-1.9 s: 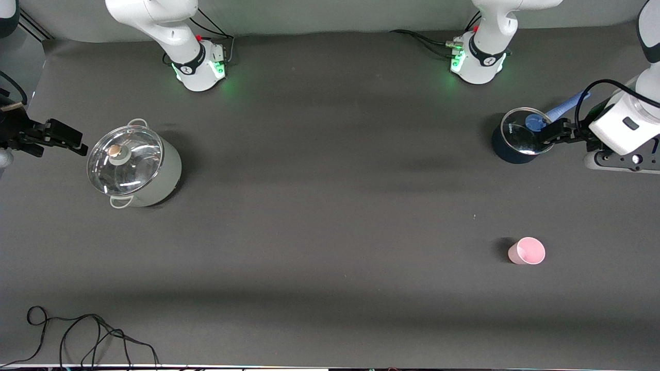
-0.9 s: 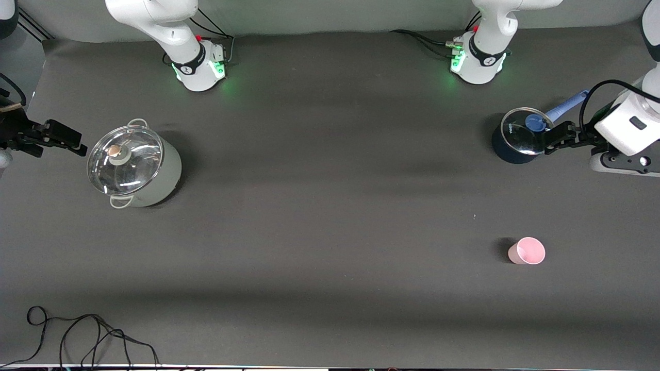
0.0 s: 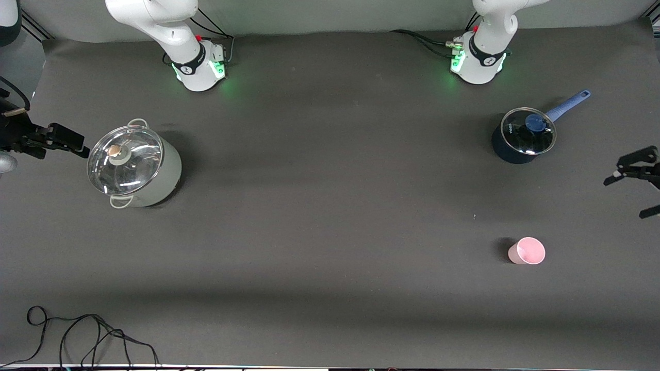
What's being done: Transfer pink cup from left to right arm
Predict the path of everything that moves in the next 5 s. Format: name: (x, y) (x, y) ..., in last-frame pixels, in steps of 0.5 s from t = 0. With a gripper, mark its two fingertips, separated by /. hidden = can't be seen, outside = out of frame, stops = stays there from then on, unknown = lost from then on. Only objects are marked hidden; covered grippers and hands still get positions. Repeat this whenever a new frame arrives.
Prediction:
pink cup: (527, 250) (527, 250) (527, 250) (527, 250) (527, 250) (527, 250) (527, 250) (527, 250) (527, 251) (523, 255) (494, 255)
robot's left gripper: (605, 184)/(638, 215) (591, 208)/(610, 240) (567, 216)/(585, 244) (549, 224)/(566, 250) (535, 228)/(552, 253) (524, 233)/(541, 259) (520, 236)/(538, 262) (515, 241)/(533, 266) (512, 246)/(525, 265) (511, 249)/(524, 266) (483, 256)/(498, 276)

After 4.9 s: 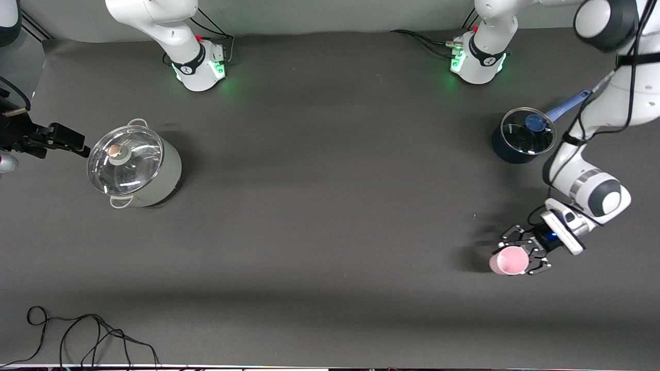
pink cup: (509, 261) (448, 237) (362, 181) (330, 162) (329, 162) (328, 166) (327, 169) (326, 169) (326, 169) (326, 170) (320, 174)
robot's left gripper: (494, 256)/(508, 275) (431, 234)/(447, 254) (348, 177)/(363, 198) (322, 159)/(336, 181) (320, 159)/(335, 181) (318, 162)/(333, 184) stops
robot's right gripper: (47, 154)/(87, 154) (50, 154)/(89, 155) (82, 140)/(108, 156) (145, 117)/(162, 145) (221, 110)/(234, 145) (281, 118)/(292, 153) (301, 120)/(318, 152) (307, 131)/(326, 160) (310, 144)/(328, 172) (316, 156)/(323, 167) (317, 160)/(318, 162)

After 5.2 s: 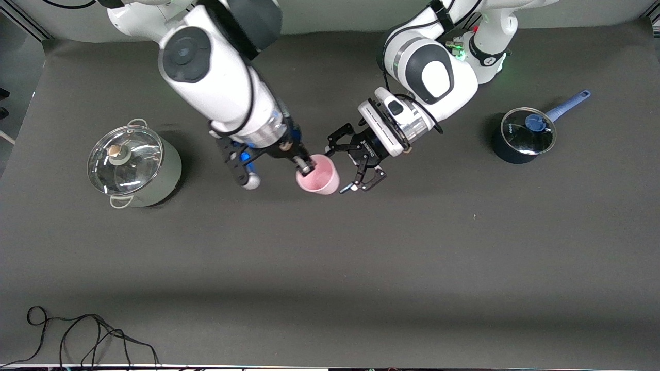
pink cup: (318, 175) (254, 175) (160, 163) (107, 177) (143, 205) (170, 214) (179, 215) stops
robot's left gripper: (319, 164)/(338, 192) (324, 169)/(347, 199) (346, 186)/(372, 209) (358, 198)/(381, 209) (372, 203)/(390, 203) (404, 215)/(417, 207) (406, 221)/(419, 212) (405, 231)/(418, 224) (404, 241)/(414, 233) (398, 242)/(406, 234) (417, 216)/(433, 211)
robot's right gripper: (312, 164)/(313, 165) (245, 167)/(246, 168) (140, 159)/(141, 160) (91, 180)/(92, 180) (130, 207)/(132, 207) (162, 214)/(163, 214) (168, 216)/(169, 216) (168, 216)/(174, 217) (152, 219)/(175, 219) (121, 199)/(150, 194) (54, 158)/(90, 152)

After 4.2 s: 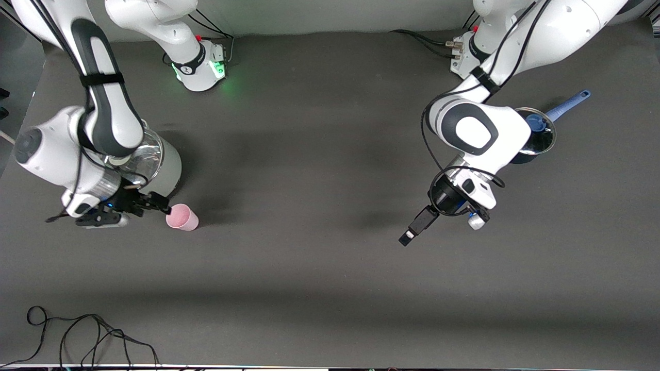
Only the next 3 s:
robot's left gripper: (402, 244)/(410, 236) (398, 235)/(408, 227) (450, 196)/(472, 194) (515, 171)/(548, 171) (541, 160)/(580, 160) (547, 145)/(589, 147) (547, 145)/(589, 146)
robot's right gripper: (143, 214)/(169, 212) (91, 180)/(122, 175) (31, 139)/(71, 136) (48, 144)/(86, 145) (48, 152)/(86, 153) (48, 157)/(86, 158) (52, 157)/(91, 157)

